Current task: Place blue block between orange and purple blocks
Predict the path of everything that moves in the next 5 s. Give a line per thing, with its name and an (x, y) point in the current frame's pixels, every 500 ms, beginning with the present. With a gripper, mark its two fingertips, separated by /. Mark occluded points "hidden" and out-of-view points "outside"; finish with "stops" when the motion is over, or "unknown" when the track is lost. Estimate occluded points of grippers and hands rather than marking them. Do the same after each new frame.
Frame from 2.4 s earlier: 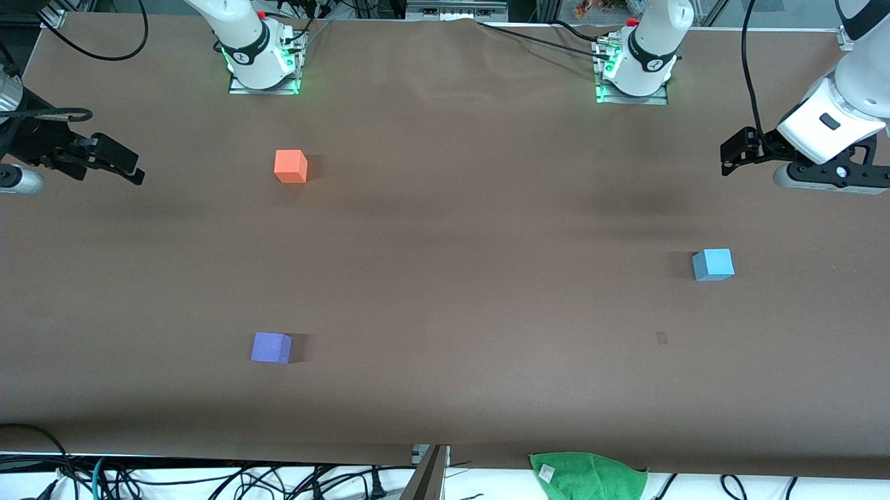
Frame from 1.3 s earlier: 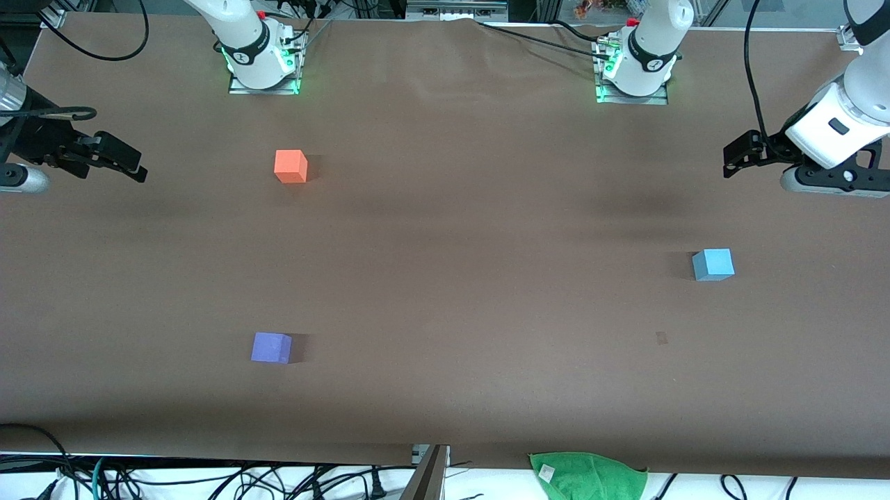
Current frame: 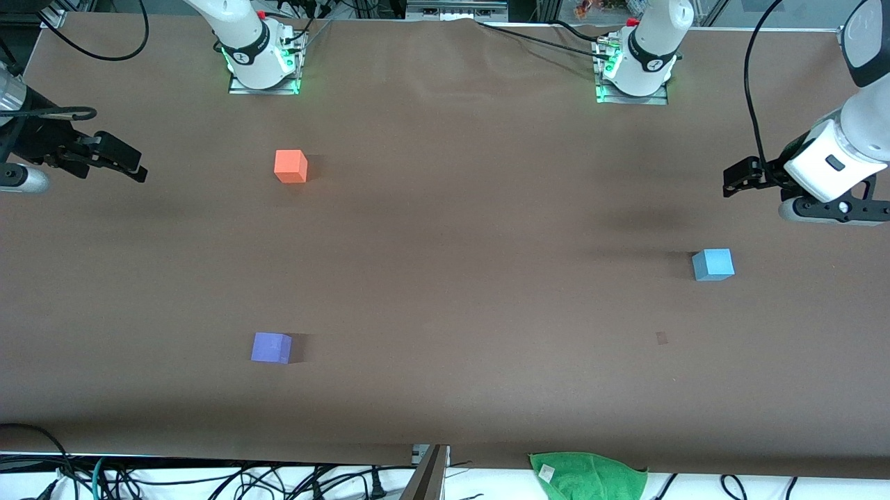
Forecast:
light blue block: (713, 264) (713, 264) (713, 264) (713, 264) (713, 264) (711, 262) (708, 260) (630, 237) hidden hidden hidden
robot's left gripper: (727, 191)/(780, 195) (746, 225)/(796, 224) (717, 265)/(760, 265) (701, 267)/(740, 267) (698, 263)/(735, 263) (695, 264)/(720, 264) (697, 261)/(720, 262) (631, 229)/(657, 234) (487, 217)/(511, 220) (436, 229)/(458, 229) (432, 235)/(463, 235)
robot's right gripper: (90, 173)/(142, 177) (90, 173)/(142, 177) (89, 174)/(142, 177) (89, 174)/(142, 178) (89, 174)/(142, 178) (89, 174)/(142, 178) (89, 174)/(141, 178) (88, 174)/(140, 178) (88, 175)/(140, 179) (98, 185)/(148, 189) (120, 199)/(169, 203)

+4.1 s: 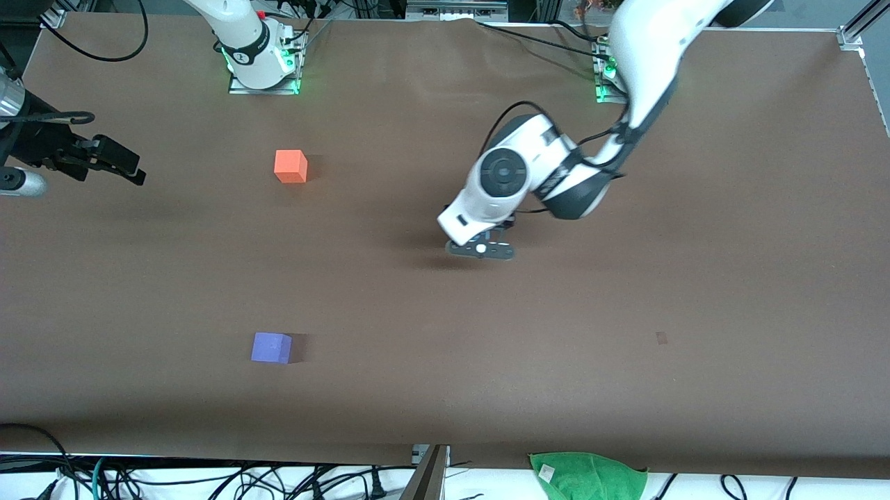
light blue block: hidden hidden hidden hidden (448, 236) (448, 236) (448, 236) (448, 236) (440, 246) (394, 255) (310, 254)
robot's left gripper: (462, 223)/(485, 225) (435, 228)/(456, 228) (427, 233)/(464, 234) (475, 217)/(520, 217) (617, 222)/(672, 221) (717, 218)/(772, 219) (724, 186)/(779, 189) stops
robot's right gripper: (89, 176)/(141, 180) (105, 190)/(155, 194) (123, 198)/(172, 202) (180, 204)/(227, 204) (312, 218)/(355, 224) (401, 224)/(439, 232) (427, 231)/(462, 237) (431, 230)/(464, 237) (436, 237)/(456, 241) (388, 255)/(410, 258) (294, 250)/(316, 250)

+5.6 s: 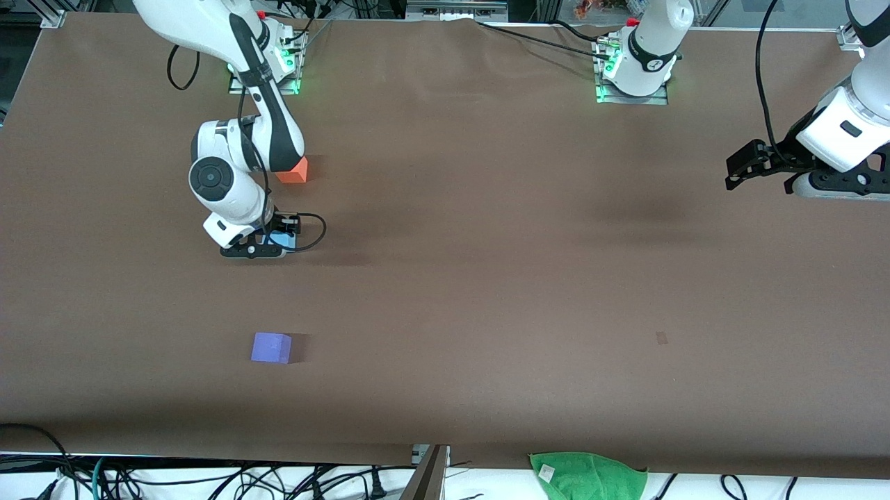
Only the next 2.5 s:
robot's right gripper: (269, 233)/(290, 233) (273, 237)/(297, 239) (274, 242)/(310, 243) (244, 241)/(286, 241) (195, 210)/(242, 207) (148, 181)/(197, 176)

